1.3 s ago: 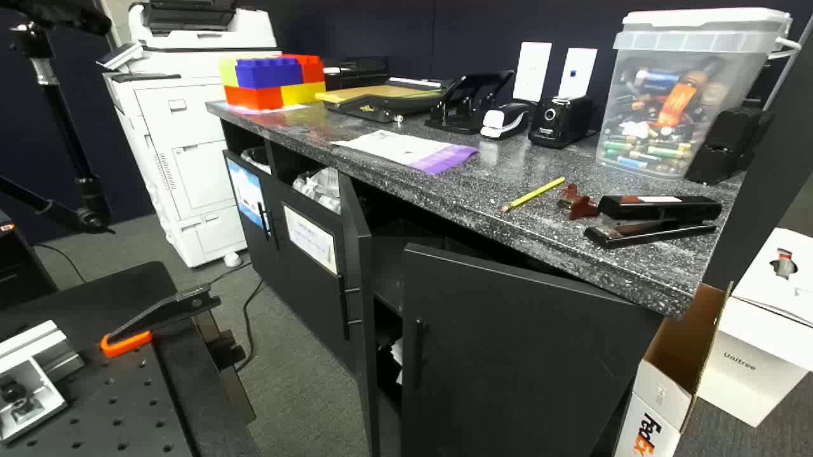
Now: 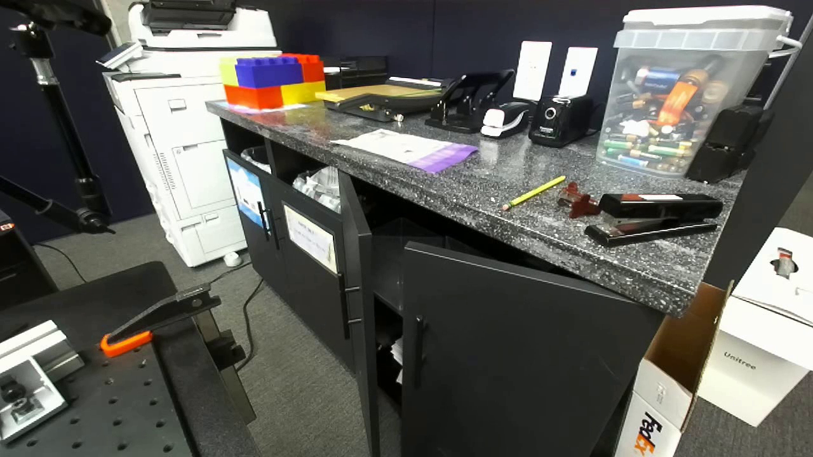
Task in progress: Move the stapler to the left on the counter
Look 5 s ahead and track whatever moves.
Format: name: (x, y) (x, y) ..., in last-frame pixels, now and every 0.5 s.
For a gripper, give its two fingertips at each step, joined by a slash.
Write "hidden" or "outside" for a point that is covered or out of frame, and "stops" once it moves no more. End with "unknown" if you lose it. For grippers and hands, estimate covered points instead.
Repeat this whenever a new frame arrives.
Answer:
black stapler: (654, 218) (654, 218) (654, 218) (654, 218) (654, 218) (654, 218) (654, 218) (651, 212) (644, 202) (609, 161) (549, 128)
black Robotiq gripper: outside outside outside (547, 66)/(661, 90) (627, 126)/(740, 162) (648, 166)/(749, 208) (629, 166)/(711, 209) (624, 179)/(678, 211) (616, 185)/(645, 206) (587, 147)/(612, 162) (532, 115)/(554, 125)

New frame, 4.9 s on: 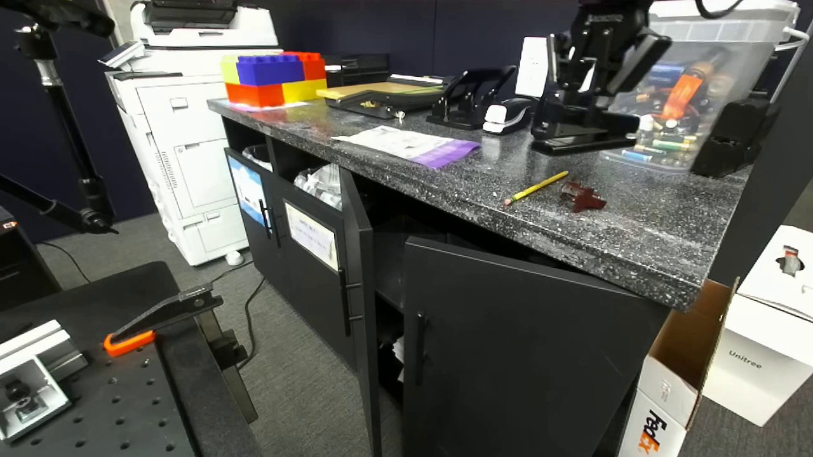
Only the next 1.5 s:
black stapler: (583, 132) (473, 124) (470, 148) (486, 161)
black Robotiq gripper: (565, 118)/(588, 129) (458, 113)/(478, 121) (456, 136)/(472, 145) (469, 149)/(489, 158)

